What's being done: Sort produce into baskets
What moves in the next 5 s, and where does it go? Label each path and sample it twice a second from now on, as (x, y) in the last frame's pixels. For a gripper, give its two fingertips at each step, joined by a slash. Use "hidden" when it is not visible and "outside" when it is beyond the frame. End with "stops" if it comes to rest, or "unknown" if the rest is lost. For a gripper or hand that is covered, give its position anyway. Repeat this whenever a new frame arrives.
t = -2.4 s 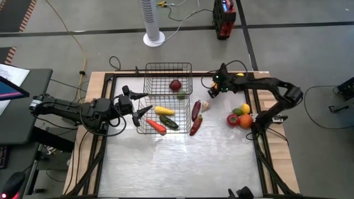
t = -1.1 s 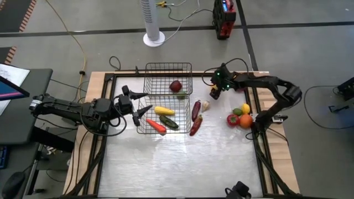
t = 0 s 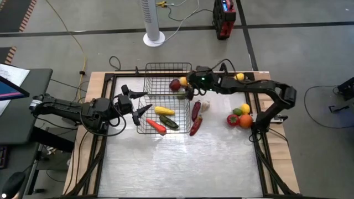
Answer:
small yellow-orange fruit: (184, 81) (175, 91) stops
garlic bulb: (206, 106) (206, 106) (206, 106) (206, 106) (206, 106) (206, 105) (206, 103) (205, 102) (205, 99) (203, 96) (194, 102)
robot's right gripper: (180, 85)/(184, 77) (183, 85)/(189, 74) (204, 101)/(210, 92) (202, 107)/(209, 99) (204, 106)/(210, 99) (204, 105)/(208, 99) (203, 104)/(209, 96) (201, 103)/(207, 96) (203, 101)/(208, 95) (202, 96)/(206, 90) (189, 104)/(192, 96)

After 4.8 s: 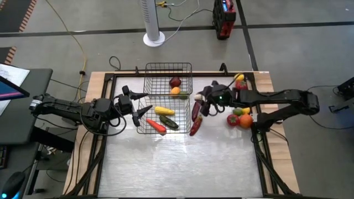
garlic bulb: (199, 98) (187, 107) (181, 110) (178, 113) (177, 116) (177, 118) (177, 118) (175, 118) (174, 118) (179, 128) (178, 129)
red chili pepper: (196, 125) (196, 125) (196, 125) (195, 125) (195, 125) (195, 125) (197, 122) (195, 109) (184, 107) (169, 114) (171, 114)
robot's right gripper: (195, 100)/(198, 93) (184, 110)/(186, 103) (180, 115)/(182, 104) (202, 125)/(201, 114) (198, 132)/(194, 119) (198, 130)/(196, 120) (204, 127)/(203, 121) (199, 110)/(200, 102) (190, 108)/(191, 100) (179, 112)/(180, 101) (200, 114)/(199, 103)

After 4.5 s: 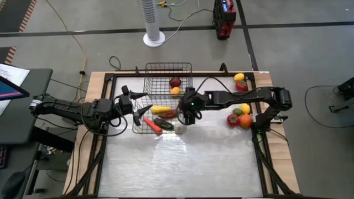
purple eggplant: (196, 109) (196, 109) (196, 109) (197, 109) (198, 109) (198, 106) (190, 103) (171, 114) (174, 121) stops
robot's right gripper: (179, 112)/(180, 101) (200, 114)/(199, 103) (198, 116)/(195, 105) (197, 115)/(194, 104) (199, 114)/(196, 104) (201, 109)/(201, 104) (191, 103)/(191, 97) (170, 114)/(170, 104) (205, 116)/(208, 105) (229, 124)/(233, 113) (234, 125)/(235, 112)

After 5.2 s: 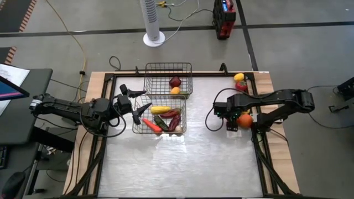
red tomato: (233, 120) (233, 120) (233, 120) hidden (191, 98) (186, 94) (180, 90) stops
green lime: hidden hidden hidden (237, 112) (237, 112) (237, 112) (237, 112) hidden hidden hidden (186, 81)
robot's right gripper: (231, 124)/(232, 112) (233, 127)/(234, 114) (234, 127)/(234, 115) (215, 121)/(216, 109) (186, 94)/(190, 81) (176, 88)/(180, 77) (187, 88)/(191, 76) (226, 107)/(232, 96) (236, 116)/(241, 105) (236, 112)/(238, 105) (211, 91)/(214, 84)

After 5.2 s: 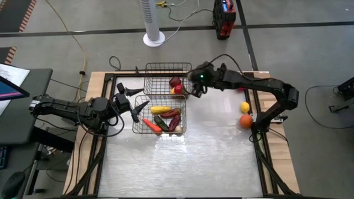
green lime: (186, 81) (178, 78) (162, 83) (154, 90) stops
yellow lemon: (244, 107) (244, 107) (244, 107) (244, 107) (244, 109) (244, 110) (242, 106) hidden hidden (186, 88) (186, 88)
robot's right gripper: (192, 82)/(196, 74) (182, 84)/(186, 74) (214, 89)/(221, 81) (238, 110)/(245, 103) (241, 110)/(248, 103) (242, 113)/(249, 106) (239, 109)/(244, 102) (200, 93)/(204, 86) (178, 86)/(182, 77) (202, 96)/(206, 86) (241, 119)/(246, 110)

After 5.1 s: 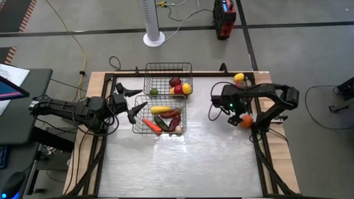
large orange: (246, 122) (244, 123) (242, 123) (243, 124) (247, 125) (242, 123) (218, 106) (186, 79) (179, 77) (183, 76) (183, 78)
robot's right gripper: (243, 121)/(249, 112) (234, 125)/(240, 117) (223, 118)/(228, 108) (237, 126)/(243, 114) (245, 131)/(250, 118) (244, 129)/(248, 117) (212, 114)/(217, 103) (178, 82)/(184, 71) (179, 82)/(184, 70) (188, 81)/(193, 70) (219, 79)/(228, 71)

